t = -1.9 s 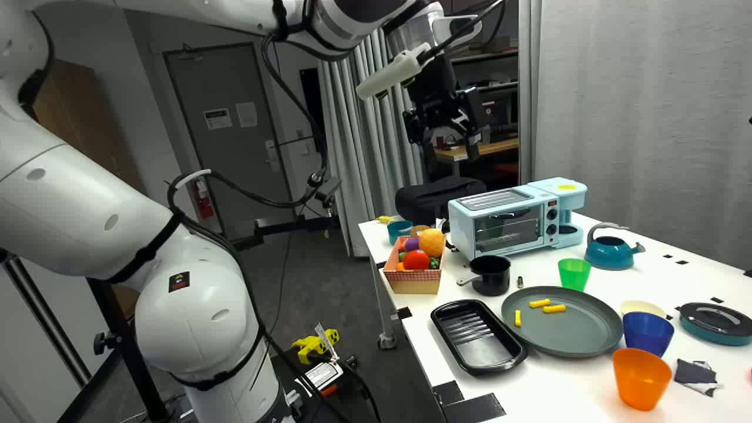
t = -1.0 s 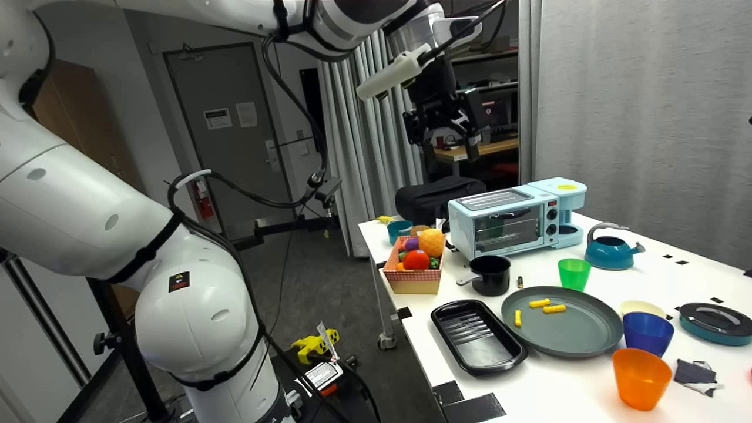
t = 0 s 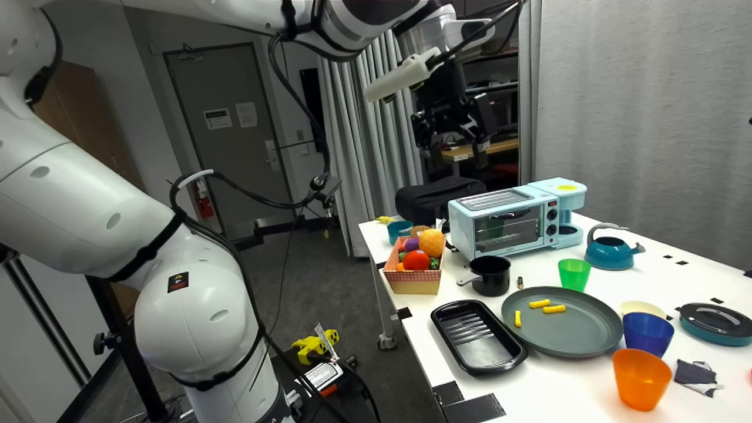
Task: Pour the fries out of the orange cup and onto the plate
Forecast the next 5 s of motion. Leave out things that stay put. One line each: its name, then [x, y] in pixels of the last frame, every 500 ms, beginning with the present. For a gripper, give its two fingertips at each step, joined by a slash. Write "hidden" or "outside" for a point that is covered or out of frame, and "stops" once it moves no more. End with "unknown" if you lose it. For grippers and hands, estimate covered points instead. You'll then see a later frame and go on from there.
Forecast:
gripper: [484, 165]/[444, 167] [545, 219]/[499, 210] [591, 301]/[543, 279] [601, 311]/[552, 287] [605, 339]/[560, 311] [651, 373]/[604, 340] [702, 406]/[651, 367] [728, 409]/[675, 371] [706, 391]/[659, 357] [700, 387]/[653, 354] [703, 383]/[656, 350]

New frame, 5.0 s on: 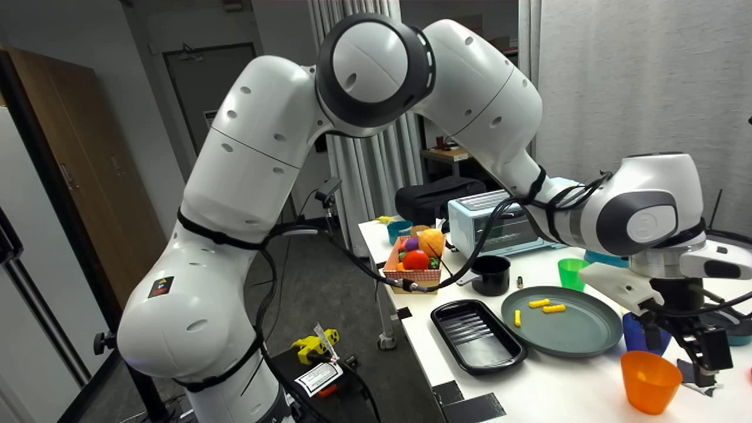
orange plastic cup: [650, 382] [649, 382] [638, 384] [654, 397] [678, 397] [688, 333] [637, 285] [588, 265] [607, 249] [600, 221] [602, 195]
gripper: [703, 383]/[656, 350] [675, 399]/[632, 364] outside/[641, 399] outside/[674, 420] [699, 407]/[696, 404] [720, 338]/[717, 336] [657, 262]/[654, 261] [601, 252]/[599, 252] [615, 238]/[613, 239] [604, 198]/[602, 199] [586, 209]/[584, 210]

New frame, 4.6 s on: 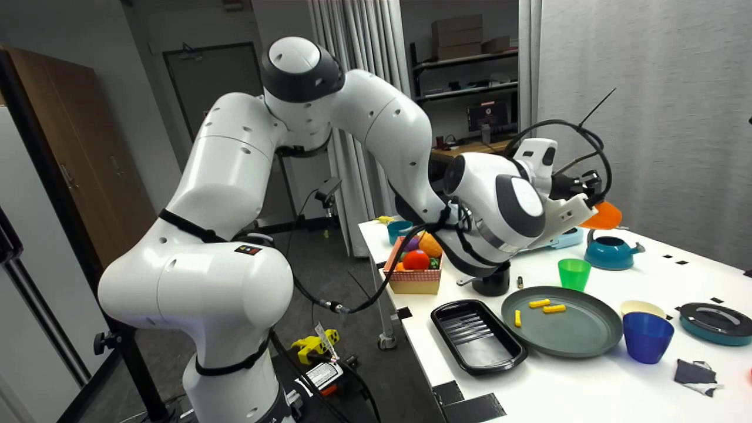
orange plastic cup: [598, 215] [602, 190] [607, 165] [612, 141] [619, 120] [626, 104] [634, 105] [673, 106] [706, 107] hidden hidden
gripper: [595, 200]/[593, 201] [587, 209]/[585, 210] [598, 165]/[597, 166] [608, 123]/[607, 125] [610, 98]/[608, 99] [617, 95]/[616, 97] [621, 98]/[620, 99] [627, 95]/[625, 96] [713, 98]/[711, 100] outside outside

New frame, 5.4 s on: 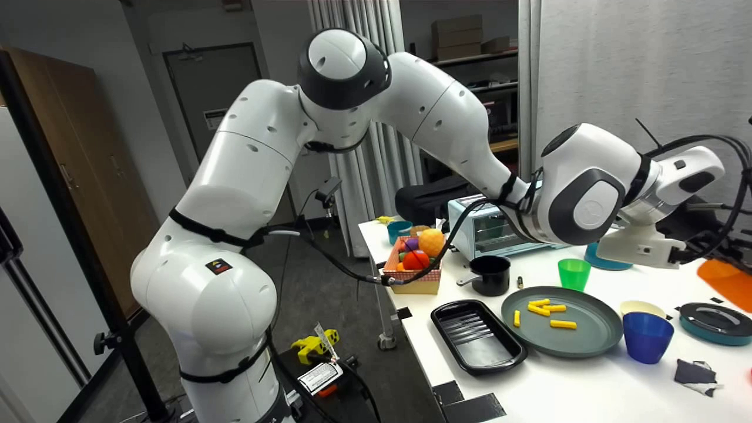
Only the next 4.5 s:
orange plastic cup: [732, 283] [677, 322] [621, 352] [612, 364] [619, 369] [625, 379] [635, 385] stops
gripper: outside [700, 314]/[697, 313] [635, 354]/[633, 353] [630, 373]/[628, 372] [638, 366]/[636, 365] [642, 373]/[637, 368] [653, 379]/[632, 364] [679, 342]/[636, 317] [662, 264]/[621, 247] [619, 227]/[582, 214]

